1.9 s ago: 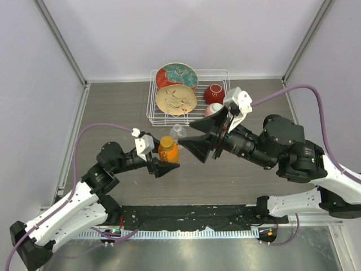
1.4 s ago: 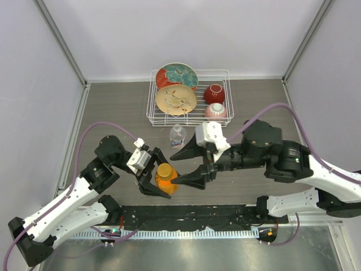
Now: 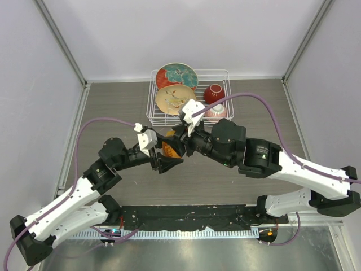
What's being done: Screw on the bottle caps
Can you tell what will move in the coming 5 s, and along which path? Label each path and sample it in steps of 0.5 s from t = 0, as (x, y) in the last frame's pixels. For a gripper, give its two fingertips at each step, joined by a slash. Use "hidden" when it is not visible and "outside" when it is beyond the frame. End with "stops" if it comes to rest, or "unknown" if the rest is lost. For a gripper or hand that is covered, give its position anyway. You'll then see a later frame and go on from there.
orange juice bottle: (171, 145) (168, 136) (165, 136) (163, 136) (160, 140) (159, 142) (154, 137) (145, 129) (129, 133) (126, 145) (127, 150)
robot's left gripper: (177, 143)/(182, 158) (169, 135)/(178, 148) (166, 136)/(175, 149) (164, 135)/(173, 147) (162, 137)/(171, 150) (163, 141)/(171, 153) (160, 140)/(168, 152) (116, 134)/(137, 144) (72, 139)/(97, 140) (68, 138)/(95, 138) (79, 132)/(106, 134)
robot's right gripper: (166, 136)/(173, 127) (174, 123)/(179, 121) (176, 116)/(195, 111) (160, 136)/(174, 129) (157, 136)/(169, 129) (155, 133)/(164, 126) (151, 130)/(160, 125) (142, 118)/(152, 112) (120, 126)/(128, 120) (114, 141)/(121, 135) (119, 145)/(126, 139)

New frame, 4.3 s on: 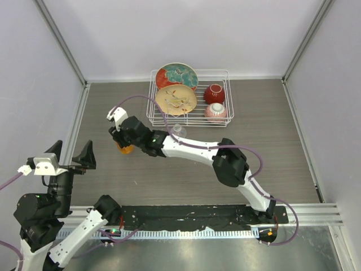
orange juice bottle: (125, 143) (127, 150) (127, 150) (127, 150) (127, 150) (127, 150) (127, 150) hidden hidden (127, 150) (127, 150)
robot's left gripper: (64, 139)/(92, 139) (77, 132)/(104, 134) (82, 129)/(108, 132) (85, 121)/(113, 127) (119, 80)/(145, 96) (194, 109)/(204, 125) (204, 133)/(207, 137) (205, 137)/(207, 140) (200, 140)/(203, 145) (200, 144)/(201, 146) (201, 152)/(201, 152)
robot's right gripper: (115, 138)/(121, 132) (118, 145)/(125, 139) (119, 145)/(126, 140) (117, 149)/(130, 137) (173, 115)/(178, 114) (245, 119)/(247, 119) (254, 124)/(256, 125) (256, 125)/(257, 126) stops

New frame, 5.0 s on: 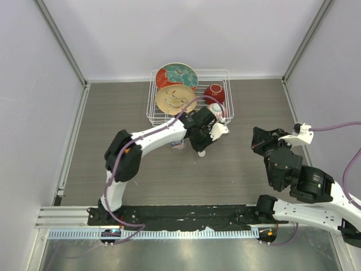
white and blue bottle cap: (201, 153) (205, 102) (184, 113) (174, 112) (175, 119) (178, 124) (178, 124) (176, 122) (175, 121) hidden hidden
robot's left gripper: (202, 151)/(202, 151) (206, 99)/(206, 99) (182, 110)/(182, 110) (172, 109)/(172, 109) (172, 117)/(172, 117) (177, 121)/(177, 121) (177, 120)/(177, 120) (173, 118)/(173, 118) (172, 118)/(172, 119) (157, 111)/(175, 126) (161, 126)/(178, 137)
robot's right gripper: (255, 127)/(256, 128) (241, 121)/(244, 122) (186, 121)/(197, 122) (187, 117)/(191, 122) (178, 114)/(178, 120) (173, 113)/(173, 119) (173, 114)/(173, 118) (173, 115)/(173, 119) (173, 116)/(173, 119) (193, 102)/(196, 104) (210, 103)/(216, 104)

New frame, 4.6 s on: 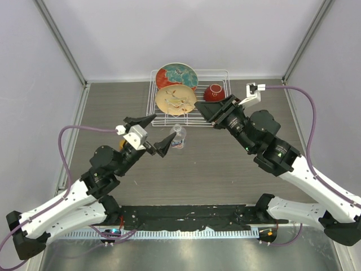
clear water bottle: (178, 137) (178, 137) (178, 137) (179, 137) (182, 139) (174, 159) (173, 176) (177, 178) (174, 177) stops
robot's left gripper: (157, 116)/(176, 132) (162, 127)/(179, 137) (171, 130)/(186, 140) (173, 122)/(189, 132) (184, 129)/(189, 133) (188, 153)/(190, 159) (191, 171)/(192, 176) (194, 164)/(199, 182) (178, 152)/(185, 172) (169, 165)/(177, 183) (167, 170)/(175, 187)
robot's right gripper: (198, 103)/(202, 105) (214, 102)/(220, 103) (212, 103)/(218, 104) (211, 105)/(218, 105) (211, 106)/(217, 106) (215, 103)/(221, 103) (224, 104)/(230, 105) (224, 106)/(231, 106) (219, 104)/(226, 104) (212, 105)/(219, 104) (210, 104)/(216, 103)

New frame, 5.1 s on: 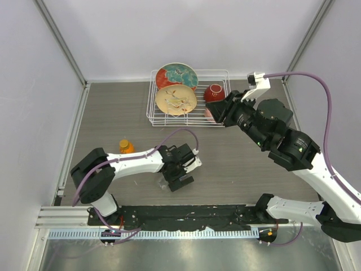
clear water bottle: (173, 176) (171, 174) (173, 155) (172, 144) (171, 148) (171, 150) (170, 151) (168, 151) (167, 153) (167, 155) (166, 157)
white and blue bottle cap: hidden hidden hidden hidden (171, 121) (171, 124) (169, 128) (166, 130) (165, 131) (160, 138) (167, 136)
robot's left gripper: (167, 171)/(175, 189) (168, 173)/(173, 182) (173, 145)/(176, 158) (168, 148)/(175, 160) (171, 143)/(179, 155) (177, 150)/(183, 162) (174, 148)/(180, 161) (173, 149)/(178, 162) (171, 151)/(176, 164) (172, 152)/(176, 165) (172, 154)/(176, 168)
robot's right gripper: (209, 103)/(216, 103) (209, 105)/(216, 104) (208, 99)/(215, 98) (185, 101)/(192, 98) (169, 120)/(175, 114) (166, 125)/(172, 118) (166, 131)/(171, 124) (162, 132)/(167, 125) (161, 131)/(166, 125) (154, 142)/(157, 134) (165, 138)/(168, 131)

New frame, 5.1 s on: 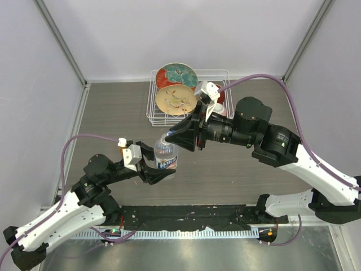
clear water bottle: (166, 158) (168, 160) (169, 159) (169, 157) (169, 153) (169, 147) (165, 139) (160, 131) (159, 128) (168, 149) (172, 164)
white and blue bottle cap: (171, 135) (170, 130) (168, 133) (170, 133) (169, 129) (168, 121) (164, 117) (159, 113) (154, 111) (164, 130) (171, 144)
robot's left gripper: (172, 155)/(176, 169) (174, 158)/(177, 172) (174, 156)/(177, 170) (174, 155)/(177, 169) (174, 152)/(178, 164) (172, 145)/(178, 156) (168, 138)/(176, 147) (167, 138)/(176, 147) (163, 128)/(172, 136) (178, 149)/(181, 163) (182, 165)/(180, 180)
robot's right gripper: (167, 136)/(170, 129) (166, 132)/(169, 125) (163, 135)/(166, 128) (165, 135)/(168, 129) (164, 131)/(169, 124) (163, 124)/(169, 118) (160, 121)/(168, 117) (160, 121)/(169, 117) (156, 138)/(172, 127) (182, 122)/(191, 104) (181, 154)/(176, 131)

